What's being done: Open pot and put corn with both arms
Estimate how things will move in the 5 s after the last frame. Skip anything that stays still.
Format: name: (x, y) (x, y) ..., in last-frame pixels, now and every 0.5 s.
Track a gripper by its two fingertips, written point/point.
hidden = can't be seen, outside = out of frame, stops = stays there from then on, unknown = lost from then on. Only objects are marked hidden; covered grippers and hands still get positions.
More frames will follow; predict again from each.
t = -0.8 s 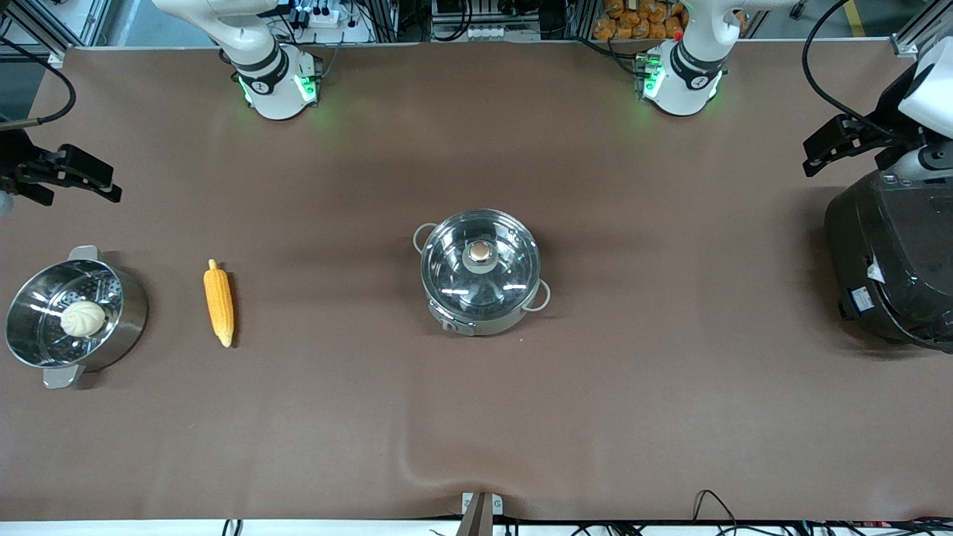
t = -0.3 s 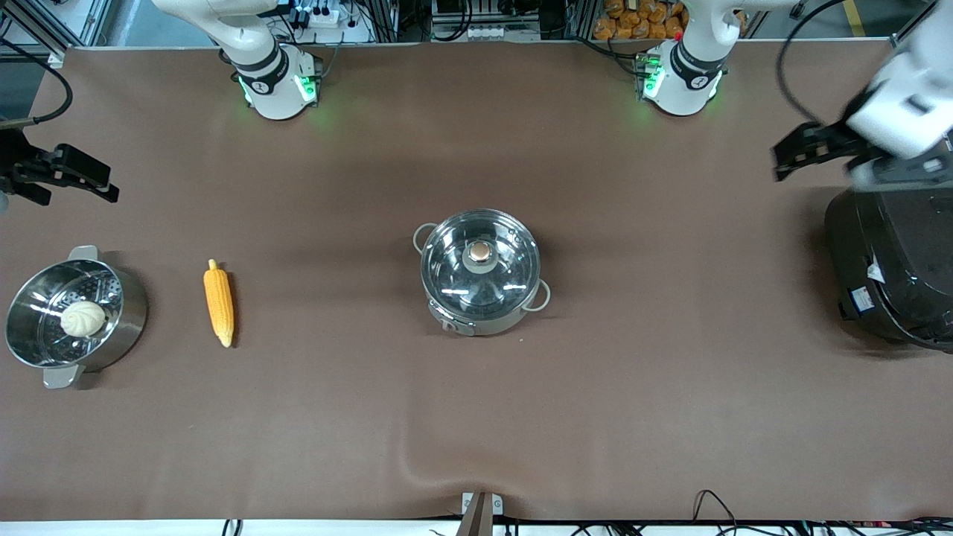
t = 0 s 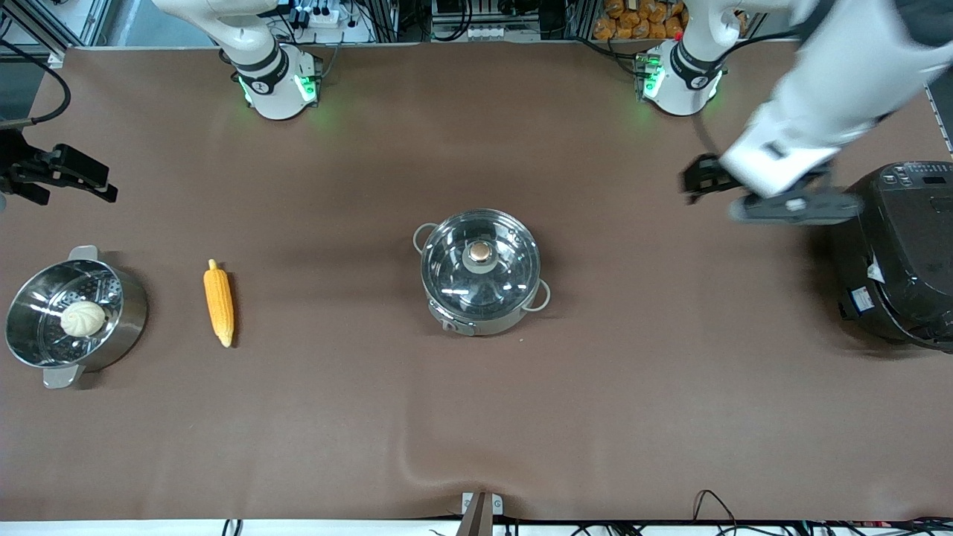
yellow corn cob: (219, 304) (219, 304) (219, 304) (219, 304) (219, 304) (219, 304) (224, 302) (238, 296) (261, 290) (333, 281) (405, 272)
glass pot lid: (479, 264) (479, 264) (479, 264) (479, 264) (479, 264) (479, 264) (480, 264) (481, 266) (492, 269) (556, 279) (620, 289)
robot's left gripper: (689, 200)/(750, 200) (526, 220)/(579, 211) (472, 248)/(518, 238) (461, 255)/(506, 246) (461, 259)/(505, 250) (462, 259)/(504, 250) (465, 255)/(493, 250) (467, 256)/(491, 252) (474, 259)/(498, 255) (590, 280)/(619, 276) (664, 305)/(690, 303)
robot's right gripper: (51, 199)/(113, 196) (92, 240)/(148, 238) (161, 281)/(206, 279) (189, 292)/(232, 285) (187, 298)/(227, 290) (197, 296)/(236, 288) (211, 301)/(233, 296) (214, 300)/(232, 296) (253, 286)/(274, 283) (296, 279)/(317, 277) (415, 242)/(436, 241)

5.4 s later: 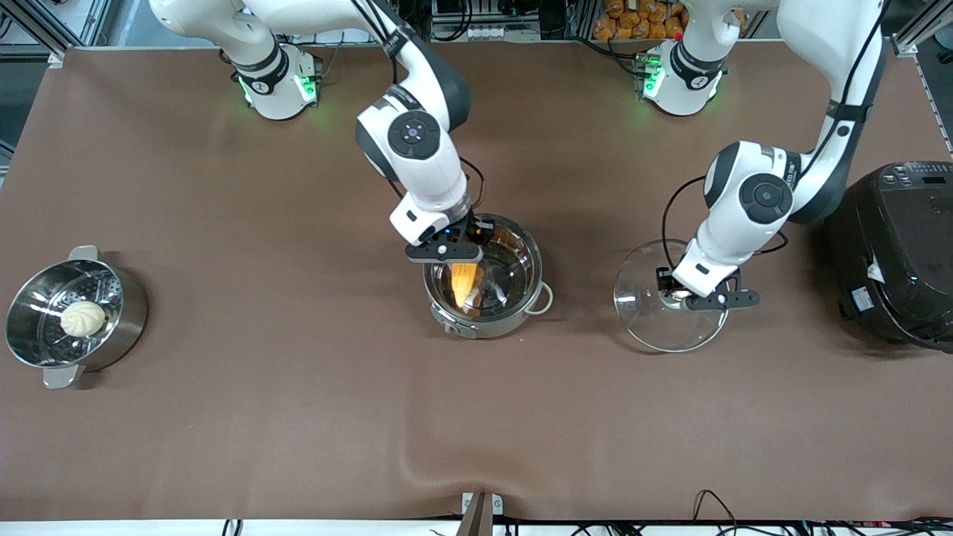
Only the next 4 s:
robot's left gripper: (667, 293)/(689, 291) (665, 284)/(689, 281) (691, 308)/(736, 302) (748, 279)/(807, 273) (777, 243)/(841, 238) (800, 236)/(863, 229) (823, 207)/(888, 199) (821, 180)/(884, 173) (822, 175)/(886, 169)
robot's right gripper: (459, 249)/(475, 249) (446, 255)/(488, 256) (347, 273)/(395, 278) (181, 237)/(232, 241) (89, 189)/(146, 194) (71, 180)/(130, 185) stops

